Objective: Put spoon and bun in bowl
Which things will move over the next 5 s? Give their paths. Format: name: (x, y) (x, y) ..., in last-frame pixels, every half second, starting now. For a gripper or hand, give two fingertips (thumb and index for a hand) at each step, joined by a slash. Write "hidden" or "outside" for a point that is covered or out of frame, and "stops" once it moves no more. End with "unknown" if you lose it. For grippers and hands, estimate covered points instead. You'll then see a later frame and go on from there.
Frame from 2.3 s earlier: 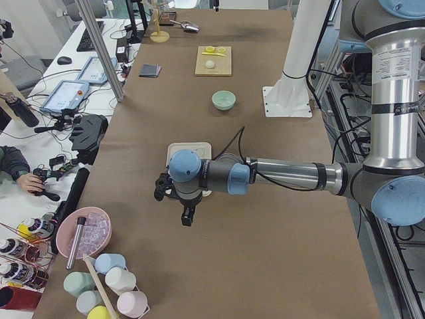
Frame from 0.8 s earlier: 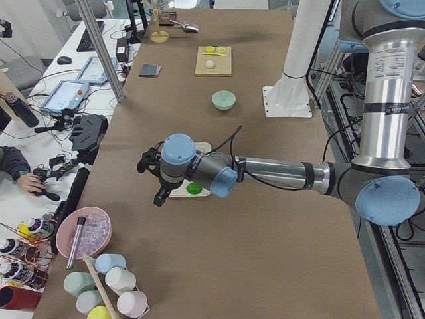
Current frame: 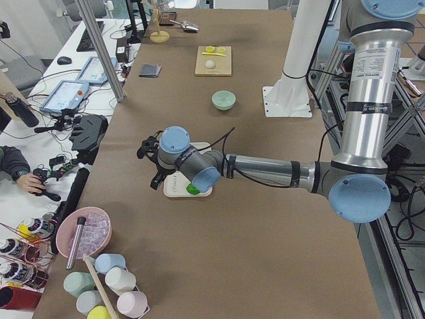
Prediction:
white spoon: hidden (187, 169) (187, 169) (187, 169) (187, 169) (187, 169) (188, 169) (187, 161) (186, 151) (186, 141) (196, 127)
robot's left gripper: (157, 185)/(170, 168) (167, 172)/(173, 155) (174, 167)/(178, 153) (174, 171)/(177, 161) (176, 171)/(178, 163) (179, 170)/(181, 163) (180, 171)/(182, 166) (181, 172)/(182, 167) (181, 169)/(182, 166) (181, 149)/(182, 146) (188, 122)/(188, 119)
robot's right gripper: (207, 5)/outside (204, 17)/(202, 10) (203, 25)/(202, 17) stops

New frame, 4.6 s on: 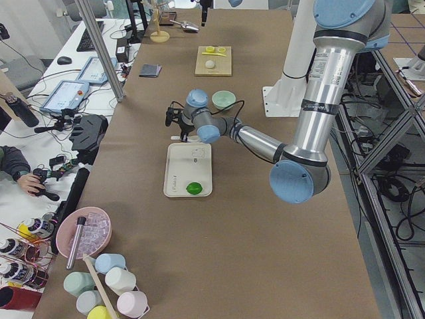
white spoon: (185, 138) (200, 123) (214, 108) (225, 97) (225, 96) (217, 100) hidden hidden hidden hidden hidden
human hand: (41, 180)/(45, 187) (41, 180)/(45, 187) (41, 180)/(45, 187) (41, 180)/(45, 187) (41, 180)/(45, 187) (41, 180)/(45, 187) (41, 180)/(45, 187) (41, 180)/(46, 187) (39, 182)/(42, 189) (33, 187)/(33, 193) (27, 192)/(23, 197)
robot's left gripper: (182, 141)/(182, 138) (191, 115)/(191, 113) (210, 99)/(210, 97) (222, 99)/(222, 97) (222, 98)/(222, 96) (218, 99)/(218, 94) (204, 108)/(205, 96) (184, 137)/(190, 124) (181, 143)/(187, 130) stops
robot's right gripper: (202, 27)/(203, 19) (202, 29)/(203, 22) (202, 35)/(204, 28) (203, 36)/(204, 29) (203, 36)/(204, 29) (203, 36)/(204, 29) (203, 42)/(205, 35) (205, 55)/(206, 47) (205, 63)/(206, 54) (207, 67)/(208, 59) (209, 67)/(209, 64)

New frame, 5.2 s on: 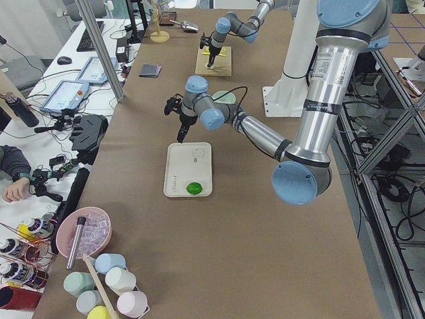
round white bun: (210, 64) (211, 75) (213, 84) (215, 91) (221, 95) (224, 97) stops
robot's left gripper: (180, 142)/(187, 129) (180, 142)/(187, 129) (181, 142)/(187, 129) (181, 142)/(187, 129) (181, 143)/(187, 130) (180, 146)/(186, 133) (174, 158)/(182, 144) (168, 186)/(179, 169) (183, 214)/(193, 195) (188, 223)/(197, 202) (193, 225)/(200, 204)
robot's right gripper: (208, 67)/(209, 65) (209, 74)/(210, 72) (210, 88)/(210, 87) (214, 92)/(214, 91) (217, 96)/(220, 90) (210, 91)/(214, 81) (193, 65)/(195, 55) (190, 33)/(188, 25) (203, 15)/(200, 9) (213, 13)/(210, 7) (213, 14)/(211, 8)

